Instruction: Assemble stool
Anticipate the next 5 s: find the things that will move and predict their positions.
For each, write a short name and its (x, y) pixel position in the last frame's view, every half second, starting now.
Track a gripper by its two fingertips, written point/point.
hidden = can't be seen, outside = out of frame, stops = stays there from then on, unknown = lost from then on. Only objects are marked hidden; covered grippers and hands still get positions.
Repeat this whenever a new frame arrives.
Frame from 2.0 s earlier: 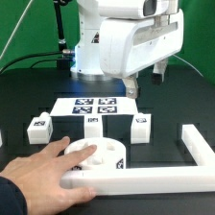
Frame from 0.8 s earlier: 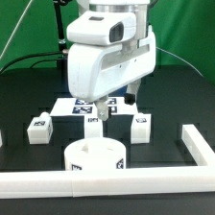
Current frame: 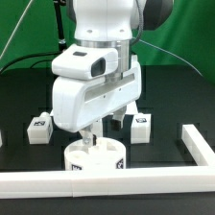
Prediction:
round white stool seat: (95, 157) (95, 157) (96, 155) (114, 156) (137, 157) (157, 159) (162, 159) (160, 158) (157, 158) (154, 158) (153, 158)
gripper: (91, 145)/(113, 131) (91, 150)/(112, 137) (96, 147)/(107, 140) (97, 147)/(107, 140) (133, 151)/(143, 144) (173, 154)/(182, 147) (175, 154)/(184, 147) (163, 158)/(181, 145) (162, 159)/(181, 145) (158, 138)/(180, 126) (149, 138)/(179, 129)

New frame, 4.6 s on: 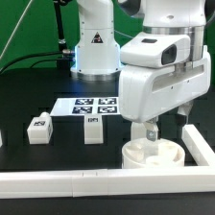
white stool leg with tags: (141, 128) (141, 128) (141, 128) (141, 128) (141, 128) (141, 128) hidden hidden hidden (144, 91) (153, 92)
gripper: (157, 138)/(179, 126) (141, 135)/(173, 128) (135, 126)/(173, 123) (122, 117)/(159, 115) (121, 115)/(157, 114) (123, 120)/(159, 121) (129, 128)/(163, 129) (135, 129)/(157, 129) (138, 129)/(154, 129) (135, 95)/(154, 95) (141, 99)/(161, 98)

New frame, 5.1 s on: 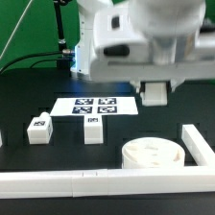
white stool leg with tags: (154, 92) (162, 87) (172, 101) (167, 116) (163, 118) (166, 117) (155, 124) (152, 129) (152, 133) (153, 137) (153, 140)
gripper: (144, 93)/(164, 92) (151, 75)/(174, 72) (158, 96)/(182, 93) (162, 105)/(187, 101) (142, 107)/(165, 101) (155, 105)/(178, 98) (123, 114)/(146, 109) (140, 117)/(162, 113) (142, 121)/(164, 116) (138, 129)/(161, 125) (136, 129)/(164, 124)

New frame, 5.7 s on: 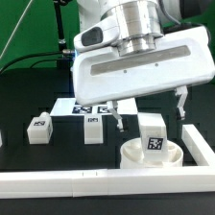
white stool leg with tags: (153, 140) (153, 140) (153, 140) (153, 140) (153, 140) (153, 140) (153, 140) (153, 140) (150, 137) (148, 135) (149, 139)
gripper: (128, 130)/(172, 122) (137, 108)/(182, 97) (136, 110)/(179, 96) (134, 112)/(171, 97) (129, 119)/(154, 102) (157, 127)/(158, 115) (166, 132)/(168, 117) (166, 143)/(168, 126) (167, 135)/(167, 133) (167, 134)/(167, 134) (164, 123)/(161, 117)

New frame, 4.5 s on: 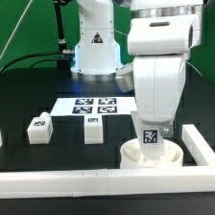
round white stool seat: (152, 158) (152, 158) (152, 158) (152, 158) (152, 158) (152, 158) (160, 157) (168, 156) stops
white stool leg with tags: (148, 135) (149, 139) (149, 138) (150, 138) (151, 139) (151, 138) (159, 137) (168, 136) (172, 137) (176, 137) (180, 137)
gripper: (167, 134)/(167, 134) (164, 123)/(161, 117) (161, 127)/(155, 112) (156, 121)/(151, 107) (154, 136)/(152, 118) (152, 131)/(152, 122) (150, 130)/(164, 123) (156, 129)/(178, 124) (162, 127)/(187, 126) (164, 124)/(185, 128) (175, 123)/(187, 130)

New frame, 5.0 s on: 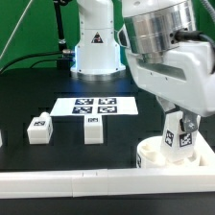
white stool leg with tags: (180, 137) (186, 138) (187, 139) (187, 139) (187, 139) (187, 139) (187, 139) (187, 139) (183, 139) (183, 139) (187, 139)
gripper: (175, 123)/(187, 130) (183, 122)/(193, 132) (175, 109)/(213, 110) (172, 116)/outside (176, 124)/(213, 109) (181, 133)/(195, 115) (183, 136)/(185, 119) (192, 138)/(188, 126) (187, 136)/(190, 128) (175, 135)/(194, 129) (176, 135)/(199, 131)

